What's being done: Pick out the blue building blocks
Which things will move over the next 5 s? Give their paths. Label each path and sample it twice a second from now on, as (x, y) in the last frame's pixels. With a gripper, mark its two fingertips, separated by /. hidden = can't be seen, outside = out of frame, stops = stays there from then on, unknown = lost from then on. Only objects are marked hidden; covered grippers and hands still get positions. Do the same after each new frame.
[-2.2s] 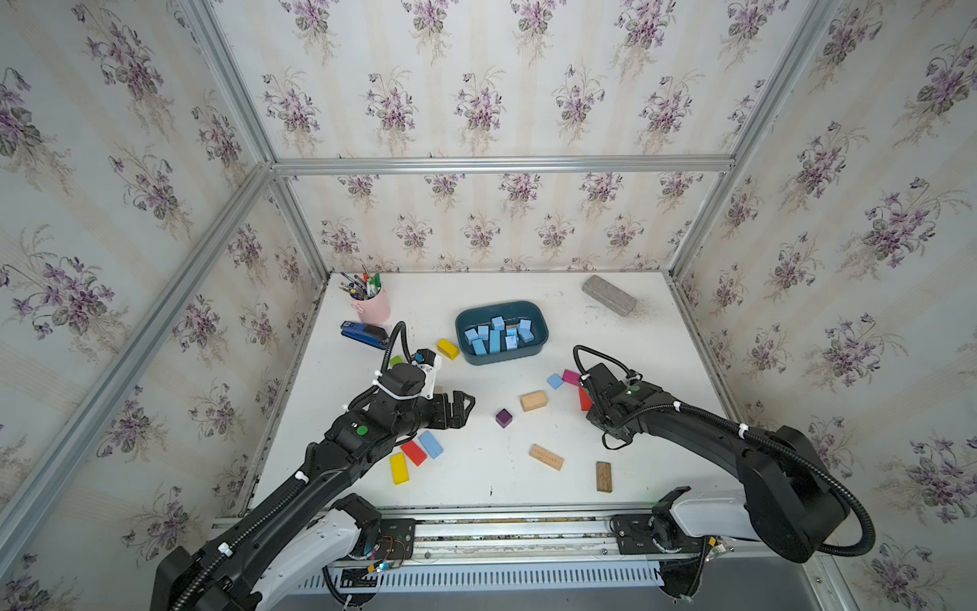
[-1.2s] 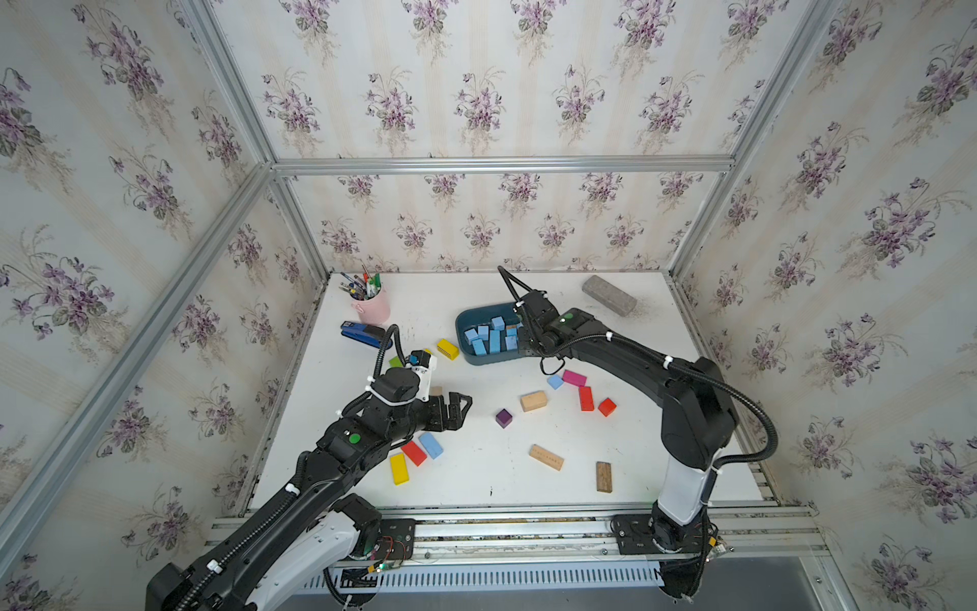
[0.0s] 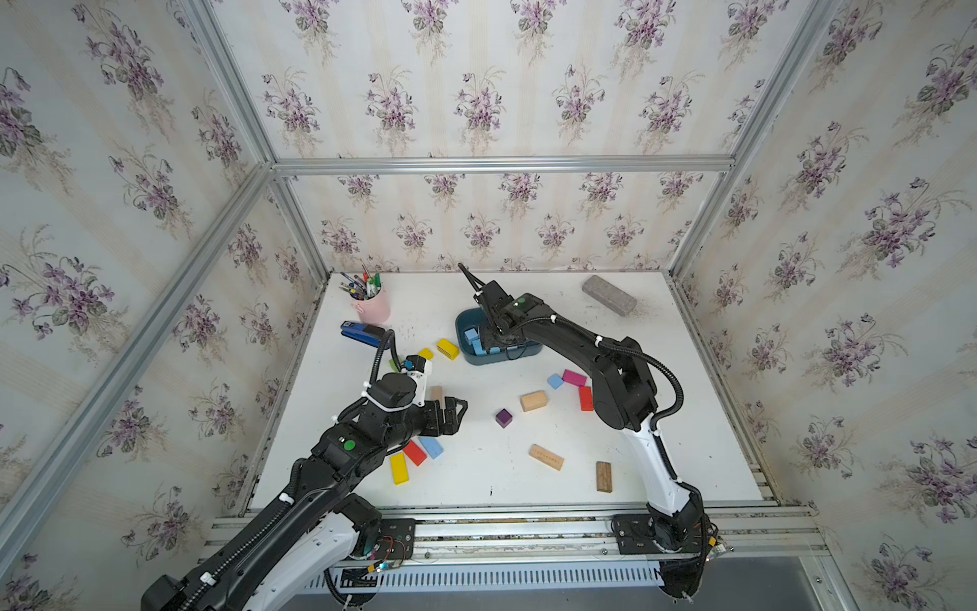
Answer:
left gripper: (467, 402)/(455, 434) (467, 402)/(455, 434) (466, 402)/(453, 434) (464, 403)/(452, 435) (464, 403)/(452, 435) (464, 403)/(452, 435) (464, 403)/(452, 435) (462, 405)/(451, 436) (455, 411)/(449, 440) (441, 425)/(447, 446) (426, 437)/(452, 434)
right gripper: (487, 342)/(501, 345) (478, 342)/(501, 345) (473, 328)/(499, 333) (474, 338)/(498, 340) (479, 342)/(496, 345) (477, 348)/(494, 351) (472, 331)/(482, 347) (489, 341)/(495, 364) (513, 364)/(519, 388) (532, 383)/(540, 408) (535, 379)/(542, 404)

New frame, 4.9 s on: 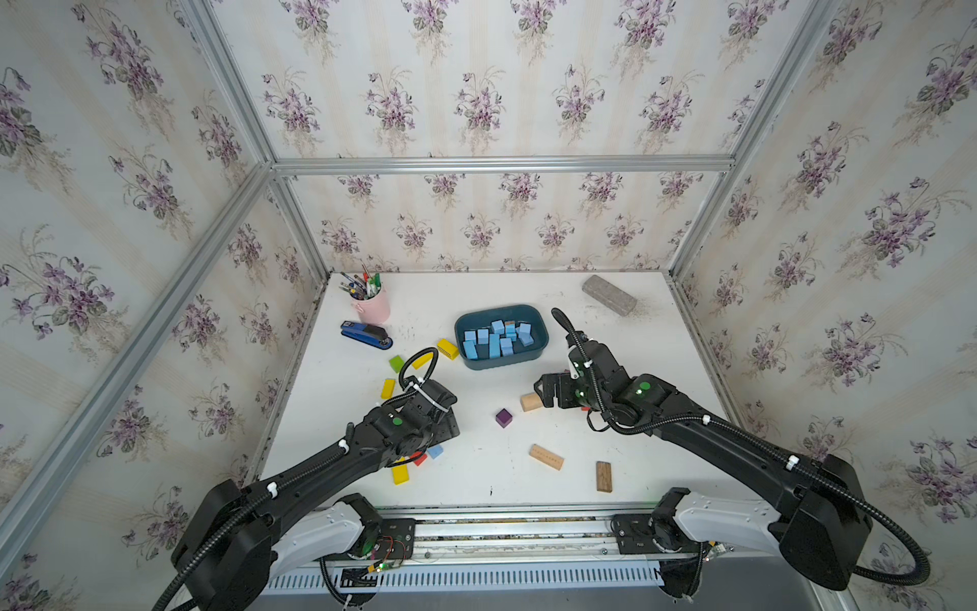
long light blue block: (430, 445) (430, 445) (432, 446) (432, 445) (433, 445) (433, 446) (433, 445) (452, 392) (464, 357) hidden hidden
left gripper: (426, 437)/(452, 434) (424, 440)/(450, 434) (423, 443)/(449, 436) (424, 445)/(445, 437) (425, 445)/(441, 438) (426, 446)/(441, 438) (426, 445)/(441, 437) (445, 392)/(460, 386) (463, 354)/(478, 350) (477, 344)/(492, 341) (479, 345)/(496, 342)

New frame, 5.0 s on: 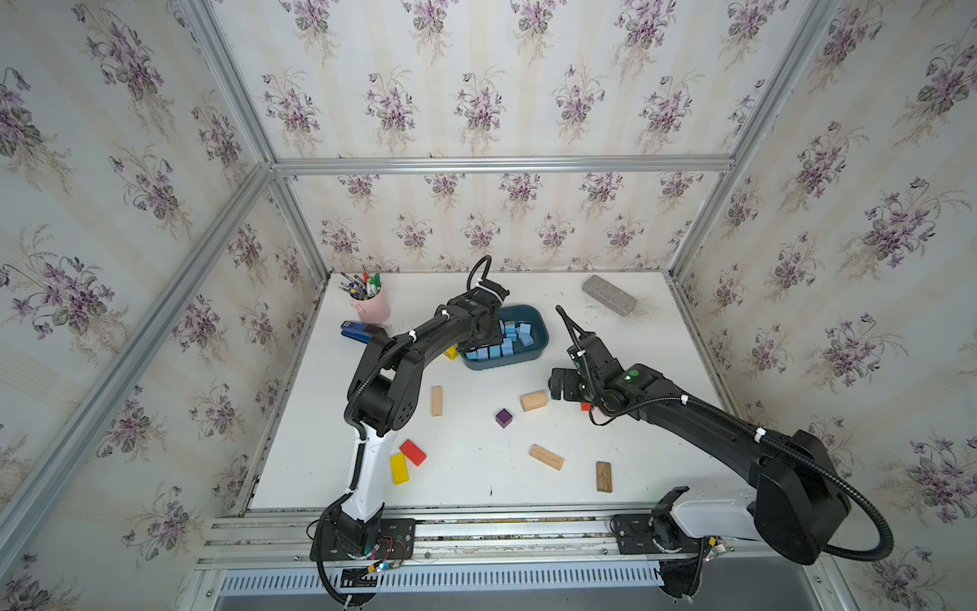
left gripper: (479, 345)/(496, 342) (475, 344)/(490, 351) (476, 350)/(470, 379) (473, 368)/(461, 399) (472, 379)/(455, 411) stops
right gripper: (550, 373)/(550, 399) (550, 367)/(551, 388) (548, 371)/(554, 386) (544, 375)/(558, 386) (542, 377)/(560, 386) (542, 377)/(560, 386) (542, 376)/(559, 386) (542, 376)/(558, 384) (541, 373)/(555, 381) (526, 345)/(540, 351) (505, 335)/(519, 339)

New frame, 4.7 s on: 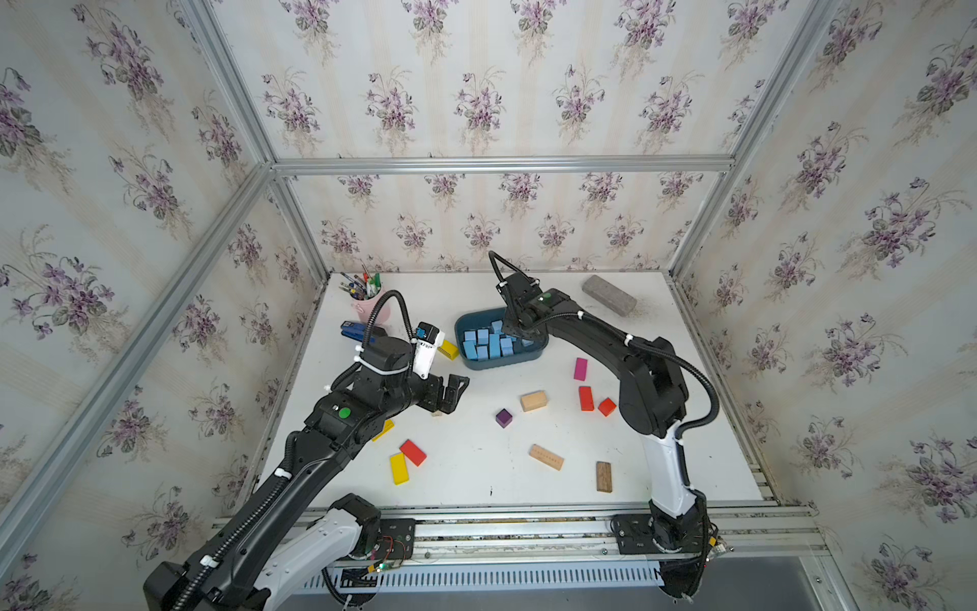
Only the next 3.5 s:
left gripper: (469, 379)/(453, 411) (469, 379)/(452, 411) (467, 378)/(451, 411) (465, 376)/(450, 411) (440, 369)/(436, 402) (378, 372)/(419, 377) (361, 362)/(413, 358) (372, 357)/(417, 357)
right gripper: (518, 331)/(531, 336) (497, 337)/(511, 341) (485, 341)/(506, 344) (478, 331)/(504, 335) (485, 312)/(496, 330) (556, 335)/(558, 363) (599, 351)/(598, 379) (612, 349)/(610, 377)

